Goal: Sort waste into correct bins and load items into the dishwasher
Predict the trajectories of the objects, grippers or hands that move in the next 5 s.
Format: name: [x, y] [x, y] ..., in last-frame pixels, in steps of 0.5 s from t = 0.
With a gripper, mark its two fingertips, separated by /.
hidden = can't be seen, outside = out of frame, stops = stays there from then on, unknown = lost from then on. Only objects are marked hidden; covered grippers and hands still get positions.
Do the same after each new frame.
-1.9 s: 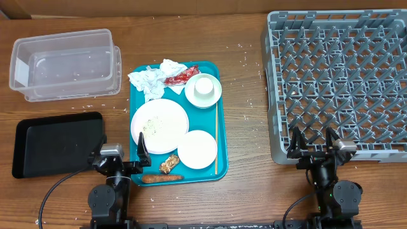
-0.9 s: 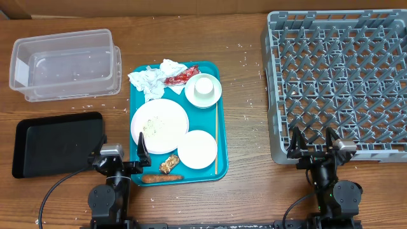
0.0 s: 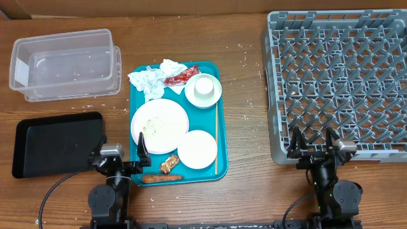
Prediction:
robot's left gripper: [106, 136]/[140, 133] [106, 136]/[140, 133] [121, 128]/[150, 131] [125, 124]/[149, 133] [147, 99]/[172, 109] [161, 36]/[177, 49] [88, 78]/[127, 66] [98, 94]/[135, 78] [123, 72]/[155, 57] [152, 87]/[176, 68] [163, 89]/[183, 74]

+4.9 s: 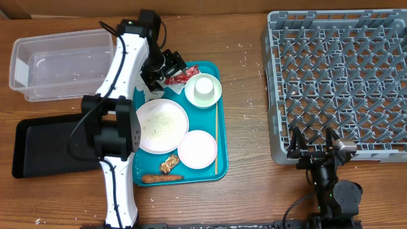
red foil wrapper: [182, 76] [182, 76] [182, 76] [182, 76] [182, 76] [182, 76] [184, 75] [186, 72] [191, 70] [128, 58] [83, 61]
robot's left gripper: [163, 89]/[184, 73] [160, 85]/[177, 69] [167, 84]/[182, 70] [164, 84]/[176, 70] [164, 84]/[176, 70] [165, 85]/[175, 73] [168, 83]/[172, 78] [173, 86]/[174, 86] [172, 62]/[172, 62] [109, 35]/[109, 35] [42, 60]/[44, 40]

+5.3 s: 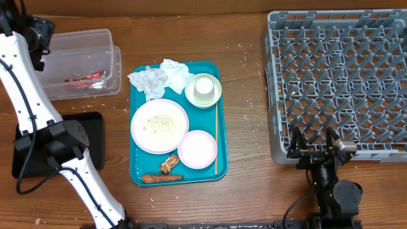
crumpled white napkin: [148, 82] [148, 82] [148, 82] [148, 82] [148, 82] [150, 85] [154, 55] [118, 63] [82, 71] [61, 76] [61, 76]
robot's left gripper: [43, 62]/[51, 35] [111, 54]/[132, 35] [141, 70]/[168, 61] [148, 89]/[172, 85] [150, 79]/[167, 77] [159, 78]/[159, 78] [151, 38]/[151, 38] [68, 11]/[68, 10] [65, 50]/[85, 28] [134, 44]/[157, 34] [152, 69]/[172, 62]

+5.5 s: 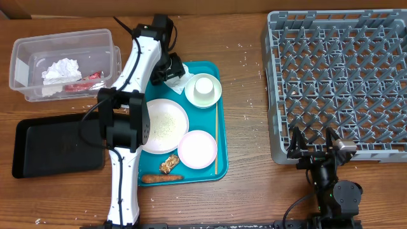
crumpled white napkin: [177, 77] [177, 73] [129, 33] [93, 48] [93, 68] hidden hidden hidden hidden [93, 68] [93, 68]
robot's left gripper: [163, 83]/[179, 77] [170, 76]/[170, 76] [112, 5]/[112, 4] [55, 55]/[77, 32] [106, 44]/[132, 24] [187, 74]/[217, 70] [180, 66]/[215, 67] [135, 86]/[175, 83] [110, 94]/[143, 75] [157, 75]/[190, 67] [161, 86]/[191, 77]

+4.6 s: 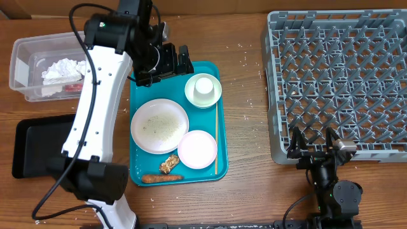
robot's left gripper: [161, 79]/[192, 70] [157, 92]/[189, 83] [150, 99]/[179, 93] [160, 93]/[192, 88] [128, 90]/[159, 75] [129, 85]/[158, 69] [79, 90]/[105, 68] [62, 93]/[91, 73] [51, 97]/[78, 74] stops
robot's right gripper: [296, 127]/[327, 128] [296, 127]/[327, 128] [296, 127]/[327, 128] [272, 144]/[290, 129] [295, 148]/[305, 124] [285, 104]/[312, 84] [222, 142]/[248, 121] [174, 163]/[194, 140] [166, 163]/[189, 144] [172, 161]/[188, 151] [175, 162]/[189, 155]

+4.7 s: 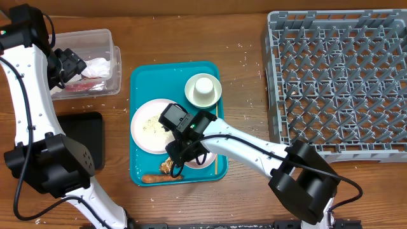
small pink bowl: [197, 149] [197, 149] [197, 149] [197, 149] [216, 113] [248, 54] [298, 20] [327, 26] [336, 33] [339, 37] [336, 41]
robot's right gripper: [174, 162]/[189, 153] [173, 165]/[186, 158] [174, 164]/[187, 156] [180, 162]/[185, 160] [176, 153]/[176, 153] [217, 55]/[217, 55] outside [338, 14]/[338, 14] [356, 25]/[356, 25] [342, 29]/[342, 29] [354, 38]/[354, 38]

